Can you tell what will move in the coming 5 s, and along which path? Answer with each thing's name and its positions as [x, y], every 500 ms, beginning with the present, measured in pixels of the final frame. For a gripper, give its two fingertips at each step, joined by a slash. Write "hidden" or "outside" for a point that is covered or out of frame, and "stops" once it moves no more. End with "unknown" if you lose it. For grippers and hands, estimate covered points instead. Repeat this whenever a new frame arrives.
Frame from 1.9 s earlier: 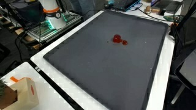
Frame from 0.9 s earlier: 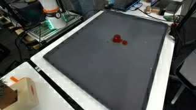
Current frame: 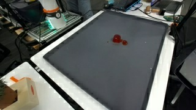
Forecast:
thin wooden stick: hidden hidden hidden hidden hidden hidden hidden [123, 20] [123, 30] [121, 37] [121, 39]
gripper: outside outside outside outside outside outside [117, 6]/[118, 4] [120, 18]/[121, 16] [120, 29]/[121, 28] [118, 36]/[120, 34] [118, 39]/[119, 37]

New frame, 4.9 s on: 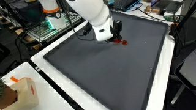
thin wooden stick: [121, 39] [121, 39] [123, 34] [120, 30] [117, 26] [115, 23] [113, 24] [111, 24] [105, 25] [104, 30] [105, 35]
gripper: [118, 39]/[119, 37] [118, 38]/[120, 37] [120, 33]/[121, 32] [120, 24]/[122, 23] [118, 19]/[120, 18] [117, 17]/[118, 17] [118, 19]/[119, 19] [117, 18]/[118, 19] [107, 19]/[108, 20] [107, 26]/[108, 27] [107, 32]/[109, 33]

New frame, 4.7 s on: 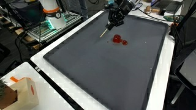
thin wooden stick: [104, 32] [105, 36] [105, 40] [107, 42] [109, 39] [111, 32] [112, 26] [113, 21] [113, 19] [113, 18] [114, 20]
gripper: [107, 28]/[108, 29] [107, 33]/[108, 34] [108, 36]/[109, 37] [110, 38]/[111, 39] [112, 36]/[113, 36] [113, 28]/[114, 28] [114, 21]/[115, 20] [114, 16]/[115, 15] [114, 14]/[115, 13] [113, 13]/[115, 13] [115, 15]/[116, 15]

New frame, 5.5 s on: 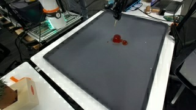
thin wooden stick: [115, 22] [116, 27] [118, 31] [118, 34] [117, 36] [116, 36] hidden hidden hidden [116, 36] [120, 29]
gripper: [116, 19]/[117, 18] [117, 24]/[118, 23] [118, 29]/[119, 27] [118, 32]/[119, 31] [117, 34]/[118, 33] [116, 34]/[117, 33] [116, 35]/[117, 34] [116, 36]/[117, 35] [116, 37]/[117, 35] [117, 35]/[118, 34] [121, 28]/[123, 26]

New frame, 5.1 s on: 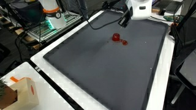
thin wooden stick: [121, 28] [124, 22] [124, 18] [124, 17] [124, 16] [124, 16] [124, 16] [121, 10] [120, 20] [119, 31] [119, 40]
gripper: [122, 27]/[123, 25] [124, 19]/[125, 18] [126, 13]/[126, 12] [125, 12]/[126, 11] [125, 12]/[126, 11] [125, 12]/[126, 11] [124, 11]/[126, 10] [121, 8]/[122, 6] [121, 13]/[122, 11] [122, 22]/[123, 20] [125, 29]/[126, 27]

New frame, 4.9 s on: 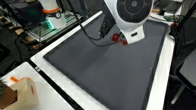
thin wooden stick: [119, 40] hidden hidden hidden [117, 35] [119, 29] [121, 24] [122, 26] [124, 27] [126, 28] [127, 29]
gripper: [124, 29]/[125, 27] [127, 32]/[128, 30] [125, 33]/[126, 31] [123, 30]/[124, 28] [123, 24]/[125, 23] [123, 21]/[125, 19] [122, 20]/[123, 19] [123, 23]/[125, 22] [127, 25]/[128, 24] [127, 25]/[128, 24] [130, 26]/[131, 26]

